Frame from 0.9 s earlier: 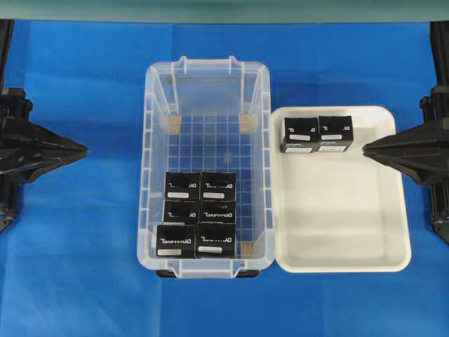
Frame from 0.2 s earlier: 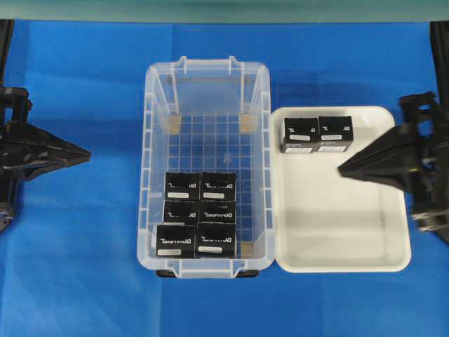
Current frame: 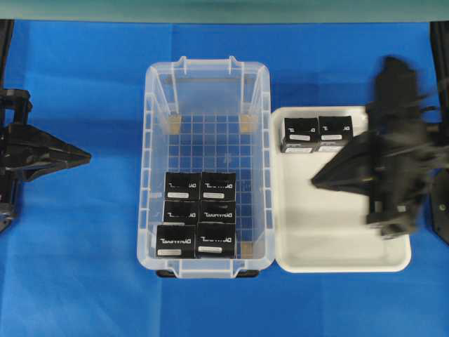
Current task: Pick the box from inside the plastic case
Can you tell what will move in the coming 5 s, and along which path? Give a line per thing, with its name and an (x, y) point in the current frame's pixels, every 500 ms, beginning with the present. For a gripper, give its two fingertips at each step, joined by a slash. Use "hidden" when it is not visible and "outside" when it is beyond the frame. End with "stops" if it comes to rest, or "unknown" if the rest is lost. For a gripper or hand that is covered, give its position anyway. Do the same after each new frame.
black box with white label: (216, 240) (216, 240) (216, 240) (216, 240) (216, 240) (215, 231) (212, 216) (226, 182) (294, 163) (327, 167) (315, 170)
black box with white label: (218, 187) (218, 187) hidden hidden hidden hidden hidden (219, 170) stops
black box with white label: (217, 215) (217, 215) (217, 215) hidden hidden hidden hidden (218, 199) stops
robot's left gripper: (76, 147)/(76, 147) (65, 136)/(65, 136) (58, 133)/(58, 133) (58, 136)/(58, 138) (59, 137)/(59, 139) (60, 137)/(60, 139) (59, 137)/(59, 138) (57, 136)/(57, 137) (51, 133)/(50, 134) (51, 127)/(51, 129) (49, 126)/(49, 128)
robot's right gripper: (316, 188)/(316, 188) (248, 206)/(248, 204) (218, 243)/(214, 199) (213, 258)/(212, 213) (217, 266)/(217, 221) (213, 239)/(214, 194) (213, 237)/(213, 206) (211, 201)/(209, 167) (313, 177)/(305, 140) (346, 184)/(340, 150) (316, 192)/(311, 161)

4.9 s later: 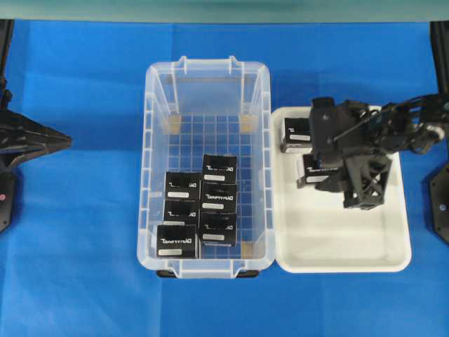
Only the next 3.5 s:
black box with white label: (316, 171) (307, 167) (300, 165) (300, 166) (304, 171) stops
robot's right gripper: (319, 192)/(314, 159) (302, 194)/(298, 164) (300, 186)/(297, 156) (297, 186)/(296, 157) (294, 187)/(295, 147) (305, 154)/(307, 104) (357, 150)/(358, 93) (375, 156)/(375, 97)

